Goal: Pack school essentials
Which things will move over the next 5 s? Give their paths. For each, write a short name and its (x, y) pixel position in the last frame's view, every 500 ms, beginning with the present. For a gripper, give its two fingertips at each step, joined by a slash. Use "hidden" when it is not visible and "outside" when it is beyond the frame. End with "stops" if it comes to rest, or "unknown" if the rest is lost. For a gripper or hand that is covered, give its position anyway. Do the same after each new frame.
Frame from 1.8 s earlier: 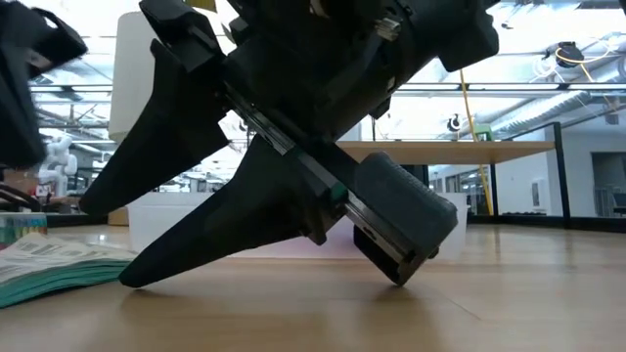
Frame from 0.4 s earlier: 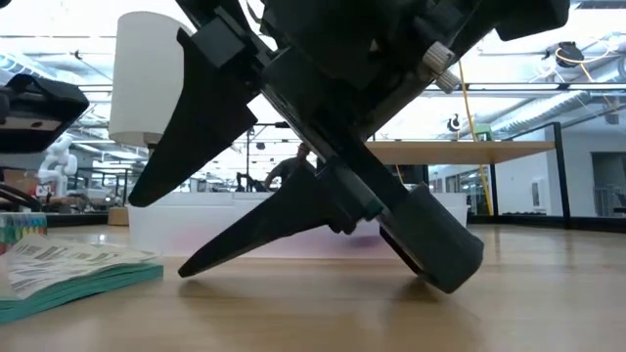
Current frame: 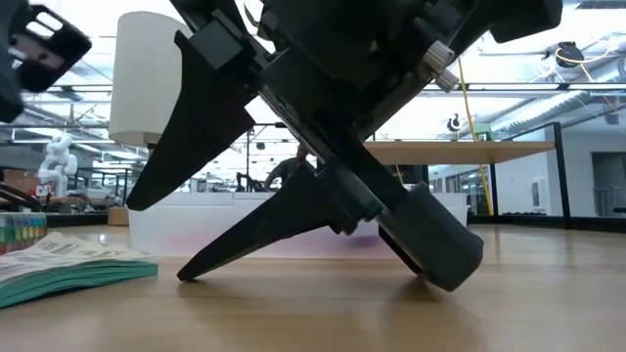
green sticky note pad: (59, 267) (70, 276) (70, 276) (70, 273) (70, 270) (70, 269) (70, 272) (70, 274) (70, 273) (73, 273) (76, 274)
left gripper: (6, 119)/(18, 111) (18, 270)/(29, 262) (20, 271)/(31, 262) (20, 271)/(31, 262) (20, 271)/(31, 262) (20, 271)/(31, 262) (20, 271)/(31, 262) (23, 256)/(35, 247) (42, 180)/(53, 175) (55, 184)/(68, 180) (58, 259)/(74, 255)
right gripper: (180, 277)/(130, 206) (180, 279)/(126, 208) (167, 277)/(114, 205) (162, 269)/(112, 197) (156, 261)/(109, 190) (152, 258)/(106, 186) (149, 262)/(102, 188) (150, 268)/(102, 192) (163, 276)/(118, 205) (157, 278)/(115, 206) (140, 278)/(99, 199)

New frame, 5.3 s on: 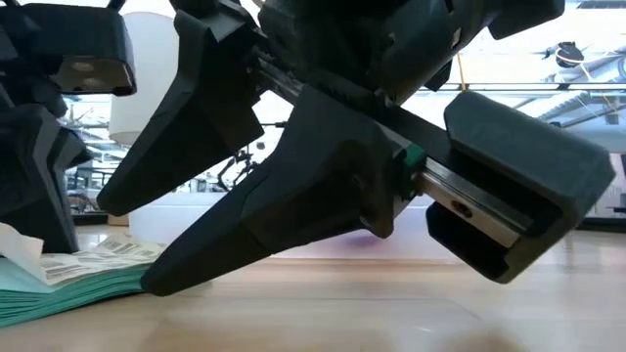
green sticky note pad: (74, 274) (77, 274) (83, 275) (88, 275) (90, 275) (96, 276) (102, 278) (102, 281) (95, 283) (90, 282) (85, 281)
left gripper: (57, 260)/(72, 255) (2, 199)/(16, 192) outside outside (55, 170)/(72, 165) (46, 223)/(67, 217) (46, 260)/(68, 253) (52, 268)/(74, 260) (50, 268)/(72, 260) (43, 266)/(65, 259) (28, 262)/(50, 256)
right gripper: (146, 286)/(102, 206) (144, 287)/(100, 206) (158, 291)/(113, 211) (183, 296)/(132, 217) (190, 295)/(133, 212) (197, 296)/(137, 210) (206, 297)/(142, 208) (212, 298)/(144, 207) (206, 294)/(138, 199) (195, 271)/(137, 186) (180, 233)/(144, 180)

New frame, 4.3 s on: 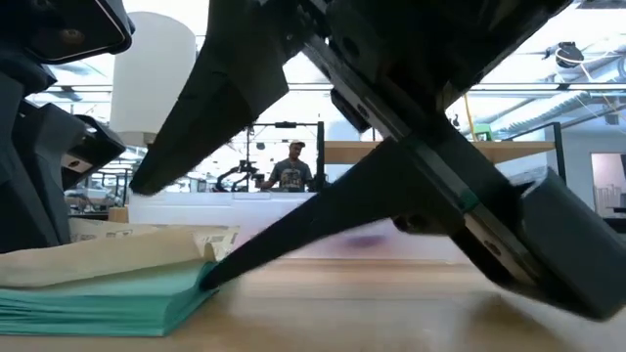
green sticky note pad: (92, 283) (87, 282) (82, 281) (80, 280) (80, 280) (81, 284) (82, 288) (86, 288) (98, 271) (92, 260) (89, 257)
left gripper: (49, 268)/(70, 260) (34, 264)/(56, 257) (20, 260)/(41, 254) outside outside outside outside (7, 271)/(25, 261) (0, 274)/(14, 259) (0, 274)/(3, 257) (0, 254)/(7, 237)
right gripper: (202, 286)/(134, 189) (186, 248)/(141, 183) (171, 211)/(148, 176) (181, 221)/(163, 195) (208, 263)/(183, 231) (212, 272)/(185, 237) (216, 280)/(187, 243) (219, 287)/(189, 248) (219, 287)/(189, 248) (231, 192)/(197, 158) (221, 141)/(180, 105)

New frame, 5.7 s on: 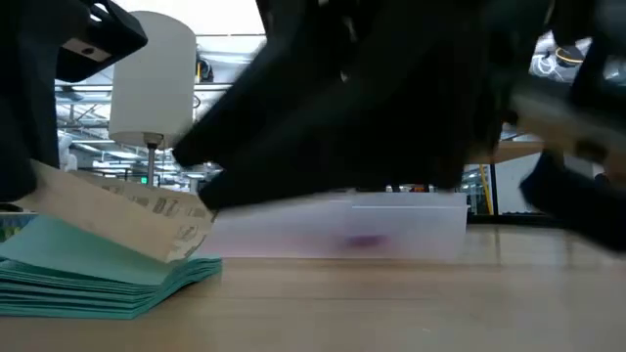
green sticky note pad: (86, 260) (87, 265) (88, 270) (92, 271) (102, 266) (109, 260) (106, 249) (98, 226) (97, 221) (104, 223) (117, 221)
left gripper: (16, 198)/(51, 192) (19, 196)/(49, 188) (23, 195)/(46, 184) (26, 214)/(53, 197) (28, 265)/(74, 235) (34, 302)/(87, 266) (53, 274)/(74, 252) (43, 189)/(61, 174) (49, 181)/(67, 166) (74, 191)/(90, 176) (105, 193)/(119, 178)
right gripper: (203, 199)/(176, 156) (193, 182)/(173, 148) (182, 165)/(170, 140) (180, 162)/(173, 142) (189, 182)/(185, 161) (197, 198)/(195, 176) (197, 191)/(193, 166) (183, 141)/(177, 108) (175, 158)/(172, 105) (165, 196)/(169, 133) (165, 213)/(163, 148)

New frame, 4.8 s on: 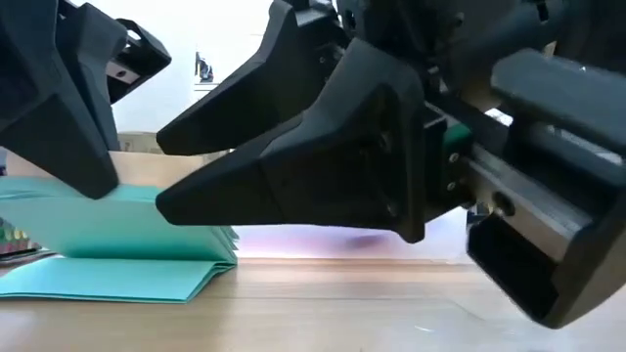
green sticky note pad: (117, 221) (115, 221) (117, 221) (119, 213) (141, 202) (191, 100) hidden (325, 20) (357, 96) (366, 147) (376, 169)
left gripper: (105, 195)/(118, 180) (106, 191)/(120, 176) (119, 191)/(131, 176) (133, 181)/(143, 166) (127, 90)/(135, 79) outside outside outside outside outside outside
right gripper: (160, 207)/(160, 143) (171, 221)/(166, 156) (171, 205)/(180, 158) (175, 206)/(196, 172) (196, 165)/(215, 138) outside outside outside (387, 77)/(397, 68) (384, 111)/(396, 101) (389, 131)/(389, 119)

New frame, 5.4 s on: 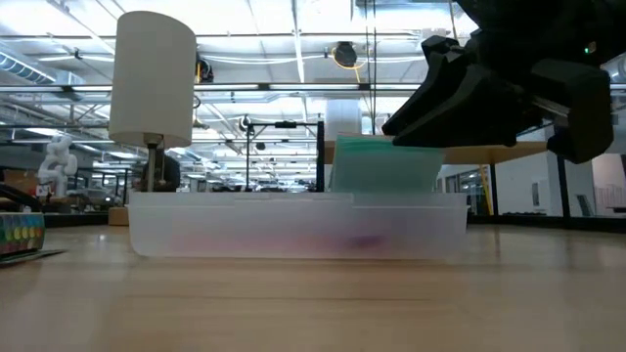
green sticky note pad: (384, 183) (388, 189) (391, 194) (391, 203) stops
right gripper: (394, 142)/(383, 129) (397, 144)/(389, 134) (400, 145)/(395, 139) (398, 166)/(394, 160) (408, 136)/(403, 129) (428, 72)/(422, 65) outside outside outside outside outside

